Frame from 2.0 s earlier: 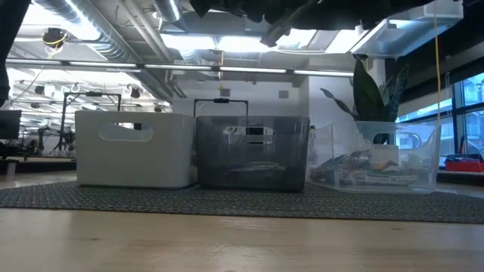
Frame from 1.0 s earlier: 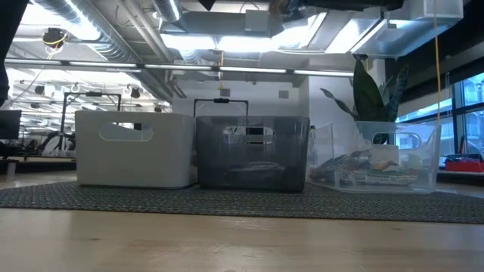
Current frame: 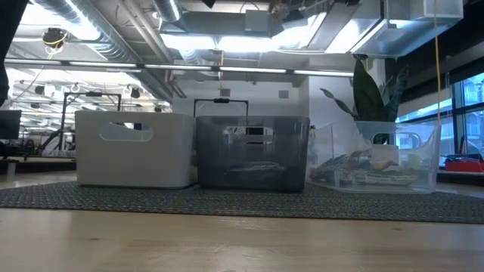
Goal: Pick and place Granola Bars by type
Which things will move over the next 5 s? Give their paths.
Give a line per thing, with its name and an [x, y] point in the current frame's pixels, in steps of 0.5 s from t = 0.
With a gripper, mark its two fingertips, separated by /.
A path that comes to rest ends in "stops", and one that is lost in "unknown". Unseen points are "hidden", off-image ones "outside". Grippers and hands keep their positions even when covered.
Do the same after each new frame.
orange and silver wrapped granola bar: [286, 3] [286, 2] [287, 3] [292, 9] [320, 42] [355, 102] [360, 135] [361, 146] [366, 156] stops
robot's left gripper: outside outside outside outside [274, 21]/[266, 9] [270, 81]/[272, 75] [274, 77]/[276, 70] [273, 79]/[274, 72] [273, 79]/[274, 72] [260, 94]/[261, 88] [261, 93]/[262, 87]
robot's right gripper: outside outside outside outside [309, 23]/[311, 29] [348, 110]/[351, 114] [353, 144]/[357, 146] [355, 145]/[359, 148] [350, 130]/[357, 135] [318, 29]/[318, 39] [302, 44]/[304, 48]

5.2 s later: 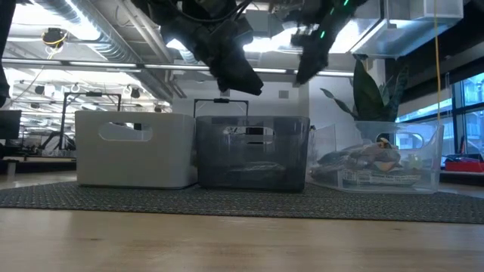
robot's left gripper: [261, 93]/[262, 87] [255, 99]/[256, 93] [249, 104]/[249, 99] [249, 104]/[248, 99] [247, 105]/[246, 101] [247, 106]/[246, 101] [243, 111]/[243, 108] [241, 112]/[241, 110] stops
robot's right gripper: [297, 79]/[301, 82] [290, 138]/[293, 139] [296, 163]/[296, 164] [292, 163]/[292, 163] [295, 163]/[294, 164] [301, 169]/[296, 170] [300, 172]/[297, 171] [302, 172]/[298, 172] [301, 173]/[298, 172] [307, 174]/[303, 171] [305, 168]/[301, 165]

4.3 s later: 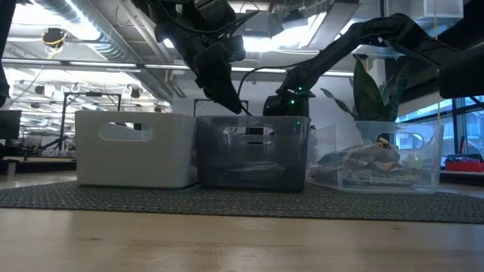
blue and pink wrapped granola bar: hidden hidden hidden hidden hidden hidden hidden hidden [236, 56] [230, 7] [207, 7]
robot's left gripper: [240, 113]/[240, 110] [239, 113]/[240, 111] [238, 114]/[239, 111] [238, 115]/[238, 112] [238, 115]/[238, 112] [232, 118]/[232, 115] [227, 100]/[228, 94] [211, 90]/[212, 86] [208, 71]/[207, 66] [212, 40]/[205, 32] [193, 21]/[175, 13]
robot's right gripper: [306, 174]/[302, 171] [307, 171]/[302, 168] [301, 167]/[297, 165] [303, 174]/[298, 172] [305, 176]/[301, 174] [304, 176]/[302, 175] [302, 175]/[300, 174] [263, 142]/[262, 143] [230, 43]/[228, 48] outside outside

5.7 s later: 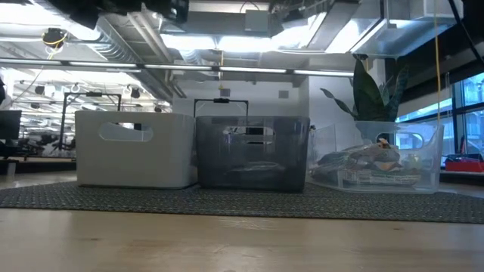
blue and pink wrapped granola bar: [174, 5] [174, 0] [174, 0] [174, 1] [174, 19] [174, 49] [173, 75] [172, 96] [171, 108] hidden hidden
robot's left gripper: outside outside outside outside outside [193, 10]/[186, 2] [177, 98]/[173, 99] [177, 128]/[170, 132] [182, 136]/[175, 140] [189, 130]/[177, 139] [179, 62]/[175, 62]
robot's right gripper: outside outside outside outside outside outside/[227, 3] [255, 9]/[249, 30] outside/[275, 18] [293, 2]/[283, 28] [293, 5]/[281, 27] outside/[307, 22]

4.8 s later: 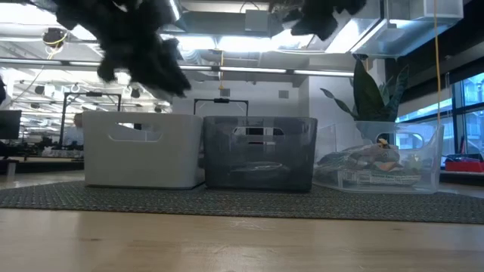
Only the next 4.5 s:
robot's left gripper: [191, 94]/[183, 100] [150, 40]/[145, 34] [134, 60]/[130, 53] [131, 63]/[128, 56] [135, 77]/[133, 71] stops
robot's right gripper: [300, 10]/[289, 32] [351, 27]/[339, 50] [380, 73]/[367, 91] [396, 79]/[379, 95] [398, 69]/[380, 84] [402, 51]/[382, 67] stops

